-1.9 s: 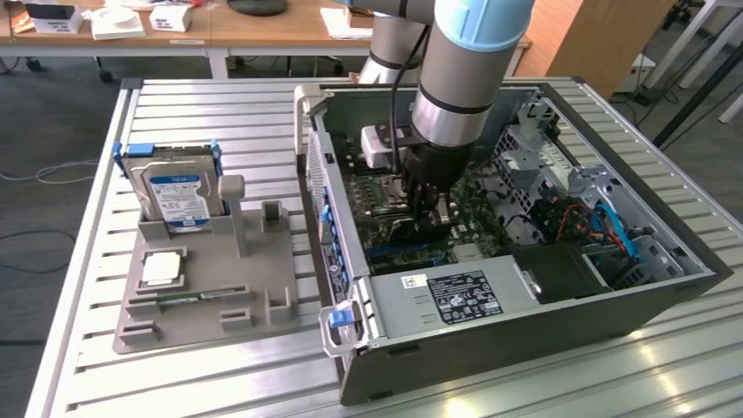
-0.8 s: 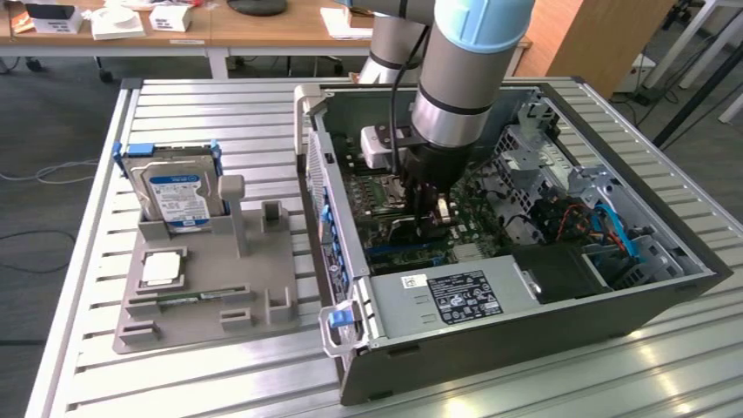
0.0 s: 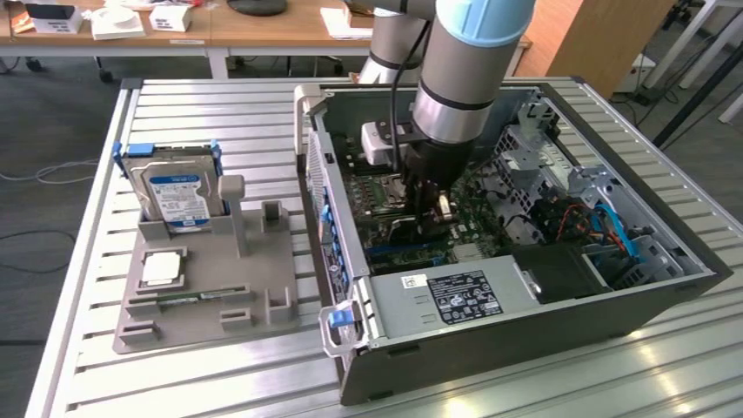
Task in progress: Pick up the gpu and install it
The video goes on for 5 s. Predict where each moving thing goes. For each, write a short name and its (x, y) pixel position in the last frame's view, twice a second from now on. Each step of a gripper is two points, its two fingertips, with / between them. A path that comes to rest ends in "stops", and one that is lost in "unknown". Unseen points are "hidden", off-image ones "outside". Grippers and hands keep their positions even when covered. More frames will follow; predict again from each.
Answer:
gripper: (410, 216)/(418, 237) (411, 213)/(419, 234) (412, 209)/(420, 229) (413, 204)/(422, 225) (414, 201)/(423, 222) (415, 199)/(424, 220) (416, 196)/(425, 217) (417, 192)/(426, 213) (418, 188)/(427, 209) (420, 183)/(429, 204) (422, 178)/(432, 199)

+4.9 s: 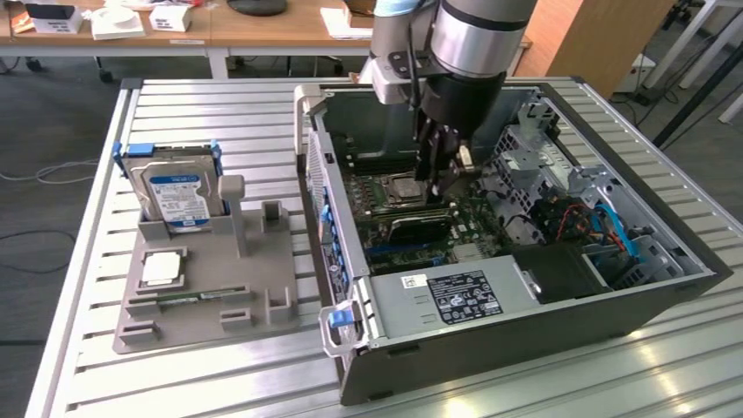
gripper: (422, 179)/(431, 200) (423, 175)/(433, 196) (424, 172)/(434, 193) (424, 172)/(434, 193) (424, 171)/(434, 193) (424, 171)/(434, 193) (424, 171)/(434, 192) (426, 177)/(432, 188) stops

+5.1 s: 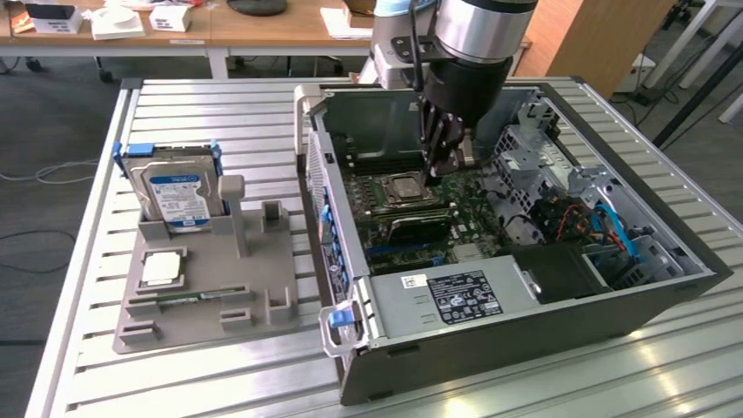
gripper: (429, 183)/(429, 183) (429, 185)/(429, 185) (428, 185)/(429, 185) (427, 188)/(427, 189) (426, 192)/(426, 192) (425, 195)/(425, 195) (424, 197)/(424, 198) (422, 200)/(422, 201) stops

